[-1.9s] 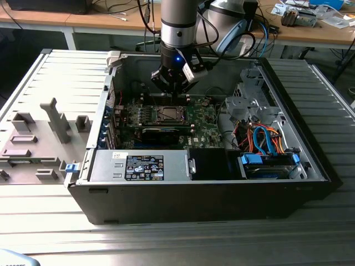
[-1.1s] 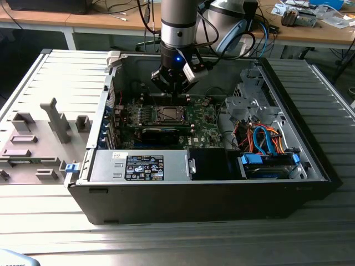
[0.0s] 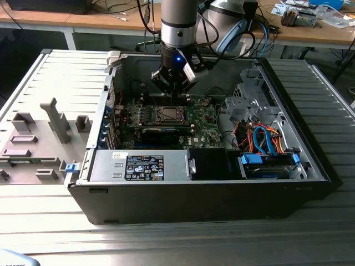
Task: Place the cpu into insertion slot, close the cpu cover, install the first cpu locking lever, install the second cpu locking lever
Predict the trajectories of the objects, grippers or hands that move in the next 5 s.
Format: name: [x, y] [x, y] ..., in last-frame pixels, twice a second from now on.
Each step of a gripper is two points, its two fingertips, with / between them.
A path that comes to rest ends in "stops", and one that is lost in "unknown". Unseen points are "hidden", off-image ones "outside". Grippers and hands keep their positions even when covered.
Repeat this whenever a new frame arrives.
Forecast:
gripper: [175, 104]/[175, 104] [175, 104]/[175, 104] [174, 103]/[174, 103] [174, 103]/[174, 103] [172, 102]/[171, 102] [166, 102]/[166, 102] [164, 102]/[164, 102] stops

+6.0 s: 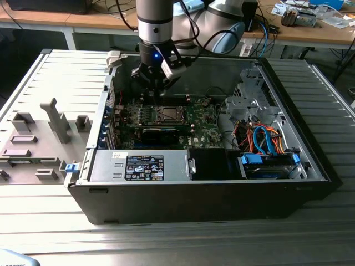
gripper: [158, 101]/[158, 101] [156, 101]/[156, 101] [155, 101]/[154, 101] [154, 101]/[153, 101] [153, 101]/[153, 101] [152, 101]/[151, 101] [151, 101]/[150, 101] stops

